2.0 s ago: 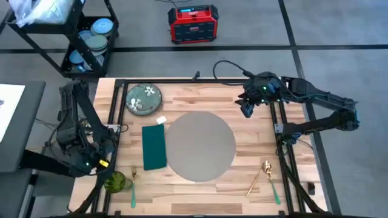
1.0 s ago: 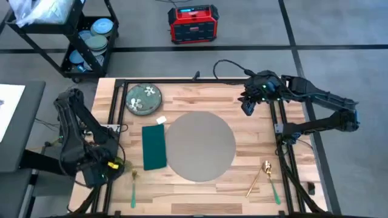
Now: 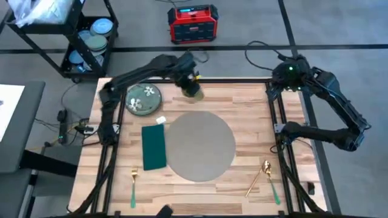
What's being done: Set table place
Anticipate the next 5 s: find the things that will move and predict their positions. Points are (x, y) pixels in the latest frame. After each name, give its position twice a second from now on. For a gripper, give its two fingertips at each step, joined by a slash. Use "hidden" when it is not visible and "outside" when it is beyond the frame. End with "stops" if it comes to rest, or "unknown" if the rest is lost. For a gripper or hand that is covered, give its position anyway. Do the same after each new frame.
green glass tumbler: (193, 91) (194, 92) (198, 88) (199, 86) stops
left gripper: (189, 95)/(198, 88) (190, 96)/(199, 90) (193, 93)/(202, 88) (194, 89)/(204, 82) (186, 92)/(197, 83) (163, 110)/(177, 93) (146, 139)/(160, 127) (142, 161)/(153, 150) (137, 173)/(149, 162) stops
right gripper: (271, 101)/(267, 90) (271, 96)/(267, 85) (267, 97)/(263, 87) (266, 99)/(262, 89) (273, 121)/(266, 110) (263, 155)/(252, 144) (267, 188)/(259, 183) (268, 199)/(259, 196) (268, 206)/(259, 203) (264, 202)/(257, 199) (263, 201)/(257, 198)

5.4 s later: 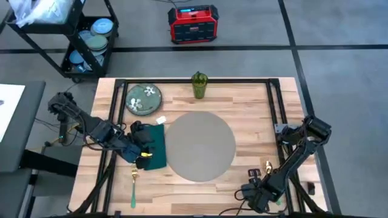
gold knife: hidden hidden hidden hidden (256, 174) (255, 167) stops
gold spoon with green handle: (273, 182) (273, 180) (279, 188) stops
left gripper: (140, 169)/(149, 158) (139, 167)/(149, 157) (140, 167)/(149, 156) (140, 166)/(149, 156) (140, 165)/(149, 156) (140, 165)/(149, 156) (141, 162)/(149, 154) (138, 159)/(147, 155) (136, 154)/(147, 150) stops
right gripper: (263, 200)/(258, 197) (270, 199)/(266, 197) (270, 199)/(266, 196) (264, 194)/(259, 192) (258, 188)/(253, 186) (256, 180)/(250, 178) (265, 204)/(255, 200) (241, 200)/(229, 192) (234, 189)/(224, 180) (249, 193)/(239, 184) (252, 190)/(242, 183)

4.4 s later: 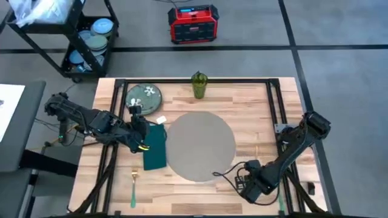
gold knife: (256, 165) (256, 165) (256, 165) (249, 165) (246, 161) (242, 157) (240, 153) (238, 151) (237, 150) (235, 150) (231, 150)
left gripper: (136, 153)/(147, 150) (137, 151)/(149, 148) (137, 151)/(149, 148) (138, 149)/(150, 145) (138, 149)/(150, 145) (138, 148)/(150, 145) (130, 147)/(141, 139) (124, 145)/(135, 134) stops
right gripper: (249, 194)/(238, 185) (252, 190)/(242, 183) (252, 190)/(242, 184) (251, 183)/(244, 181) (246, 178)/(240, 177) (241, 173)/(235, 172) (239, 169)/(233, 168) (238, 168)/(233, 167) (237, 165)/(232, 165) (236, 163)/(231, 163) (234, 164)/(229, 163)

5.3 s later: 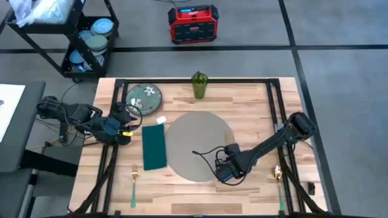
right gripper: (230, 165)/(225, 164) (233, 168)/(226, 166) (236, 171)/(227, 167) (263, 192)/(254, 187) (272, 194)/(263, 190) (272, 192)/(263, 188) (273, 189)/(265, 185) (274, 186)/(267, 182) (275, 183)/(268, 180) (275, 181)/(269, 178) (276, 179)/(270, 176)

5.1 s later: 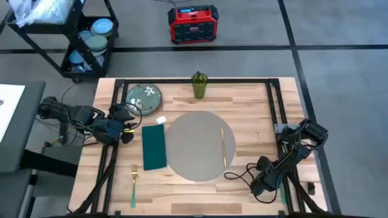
gold spoon with green handle: (279, 182) (269, 180) (255, 158) (245, 142) (238, 137) (238, 137) (239, 136) (239, 136) (240, 136) (243, 139) (236, 144)
right gripper: (276, 178)/(270, 176) (265, 173)/(260, 171) (251, 152)/(247, 150) (243, 138)/(238, 136) (236, 133)/(231, 130) (230, 138)/(224, 133) (230, 143)/(225, 139) (231, 143)/(226, 140) (232, 143)/(227, 141) (235, 144)/(229, 142) (232, 147)/(224, 145)

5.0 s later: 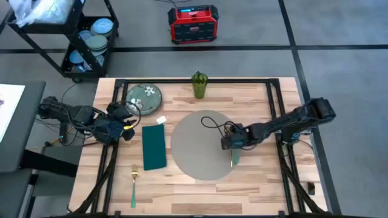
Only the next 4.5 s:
gold knife: (231, 148) (230, 151) (231, 151) (231, 151) (231, 151) (231, 151) (230, 151) (224, 151) (225, 155) (226, 155)
gold spoon with green handle: (236, 144) (238, 141) (246, 153) (254, 162) stops
right gripper: (232, 147)/(224, 145) (240, 144)/(234, 139) (248, 156)/(242, 150) (254, 166)/(248, 159) (252, 162)/(245, 153) (247, 155)/(241, 147) (241, 147)/(237, 140) (232, 139)/(229, 130) (235, 148)/(230, 140) (234, 147)/(230, 139)

